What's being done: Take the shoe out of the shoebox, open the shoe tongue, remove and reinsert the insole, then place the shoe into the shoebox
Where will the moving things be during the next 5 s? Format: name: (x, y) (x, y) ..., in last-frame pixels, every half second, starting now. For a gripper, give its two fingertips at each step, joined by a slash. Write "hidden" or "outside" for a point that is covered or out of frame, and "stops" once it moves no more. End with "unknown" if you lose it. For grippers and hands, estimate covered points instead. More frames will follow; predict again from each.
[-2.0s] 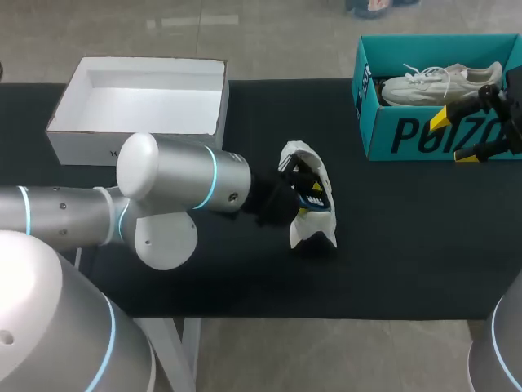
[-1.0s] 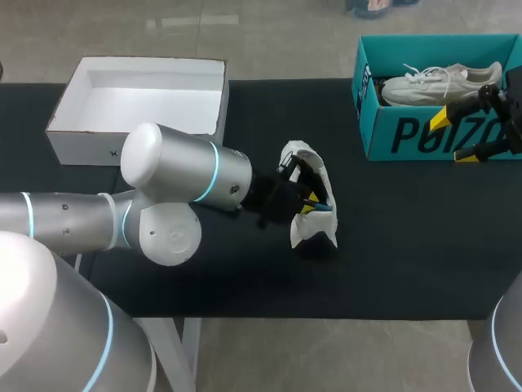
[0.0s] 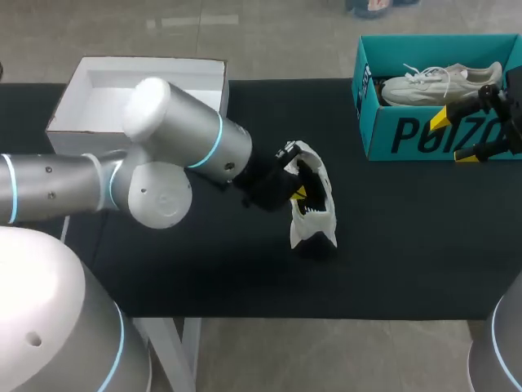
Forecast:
robot's left gripper: (302, 195)/(302, 195) (301, 194)/(301, 194) (304, 205)/(304, 205) (308, 217)/(308, 217) (311, 224)/(311, 224) (312, 208)/(312, 208) (313, 192)/(311, 193) (323, 184)/(294, 191) (325, 170)/(287, 180) (318, 164)/(299, 171) (306, 183)/(305, 183)

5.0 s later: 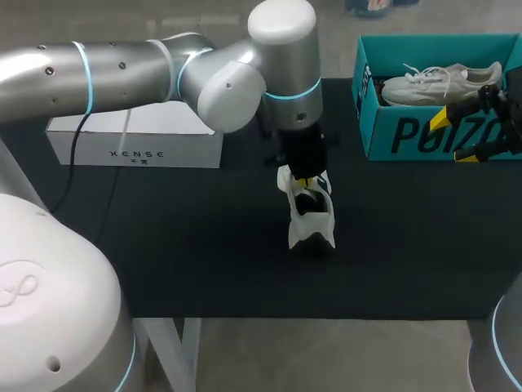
white sneaker with black logo: (308, 198) (308, 198) (308, 198) (308, 198) (308, 198) (308, 198) (308, 198) (308, 198) (308, 198) (306, 189) (304, 174)
robot's left gripper: (306, 183)/(305, 183) (309, 173)/(297, 178) (311, 172)/(311, 172) (308, 171)/(308, 171) (294, 180)/(294, 180) (307, 178)/(307, 178) (313, 195)/(312, 207) (320, 206)/(317, 237) (317, 218)/(318, 247) (315, 233)/(316, 246) (299, 218)/(298, 222)

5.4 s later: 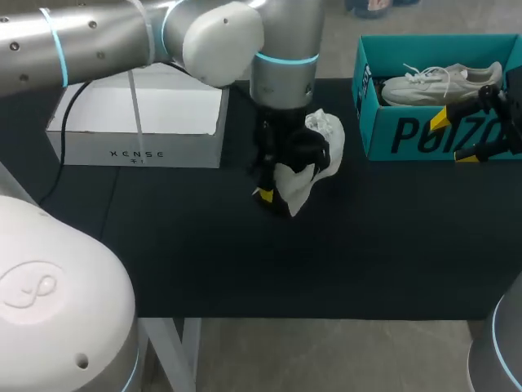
white sneaker with black logo: (302, 163) (305, 166) (279, 163) (234, 123) (215, 101) (216, 102) (178, 91) (140, 81) (124, 79) (126, 85) (138, 101)
robot's left gripper: (272, 196)/(268, 199) (275, 194)/(270, 196) (225, 178)/(219, 179) (168, 132)/(161, 132) (152, 115)/(146, 115) (153, 115)/(146, 116) (107, 104)/(100, 103) (67, 79)/(61, 79) (57, 72)/(51, 71) (65, 79)/(60, 78) (82, 94)/(77, 93)

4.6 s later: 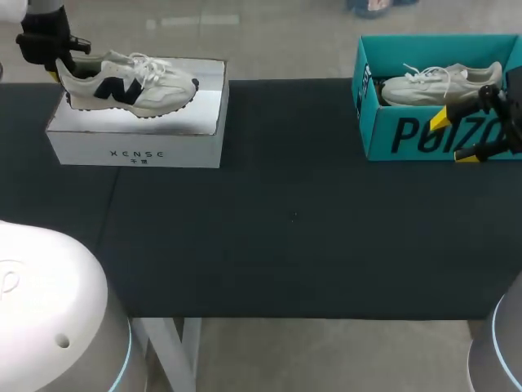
white sneaker with black logo: (126, 87) (141, 105) (147, 117) (146, 125) (144, 127) stops
robot's left gripper: (67, 81)/(61, 80) (85, 98)/(80, 97) (93, 117)/(88, 116) (89, 124)/(84, 123) (91, 127)/(80, 126) (108, 106)/(72, 109) (114, 72)/(79, 82) (110, 63)/(85, 74) (114, 43)/(100, 58) (107, 26)/(113, 46) (97, 17)/(123, 37)
robot's right gripper: (431, 128)/(452, 156) (431, 128)/(452, 156) (431, 128)/(452, 156) (431, 128)/(452, 156) (431, 128)/(452, 156) (431, 128)/(452, 156) (440, 85)/(466, 105) (442, 56)/(475, 67) (449, 66)/(486, 70) (471, 57)/(510, 54) (479, 55)/(517, 52)

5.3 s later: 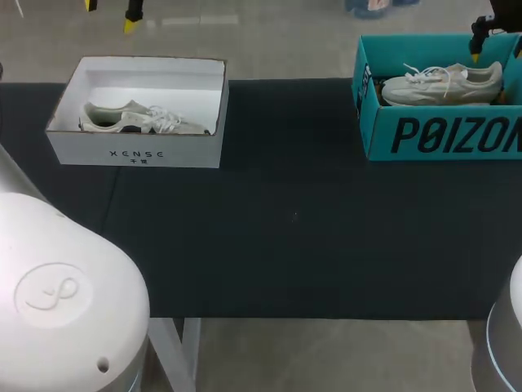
white laced sneaker: (441, 88) (441, 88) (441, 88) (441, 88) (441, 88) (441, 88) (441, 89) (442, 80) (445, 63) (447, 28) (437, 25)
robot's left gripper: (94, 12)/(127, 32) (84, 12)/(123, 24) (75, 1)/(119, 12) outside outside outside stops
robot's right gripper: (476, 60)/(513, 56) (479, 65)/(515, 61) (480, 69)/(515, 67) (475, 74)/(510, 72) (473, 81)/(507, 82) (473, 88)/(507, 89) (478, 93)/(503, 93) (493, 92)/(499, 92) (499, 71)/(505, 72) (503, 41)/(510, 42) (496, 40)/(504, 41)

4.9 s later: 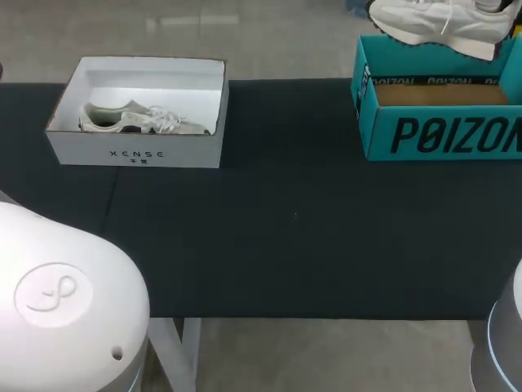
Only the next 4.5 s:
white laced sneaker: (443, 21) (413, 66) (376, 114) (358, 134) (346, 148) (328, 165) (305, 190) (290, 214) (288, 220) (288, 220)
robot's right gripper: (501, 36)/(509, 37) (478, 73)/(486, 73) (443, 115)/(451, 114) (408, 138)/(416, 137) (413, 139)/(421, 139) (409, 154)/(417, 154) (371, 189)/(379, 190) (355, 213)/(362, 213) (336, 205)/(363, 204) (327, 194)/(367, 181)

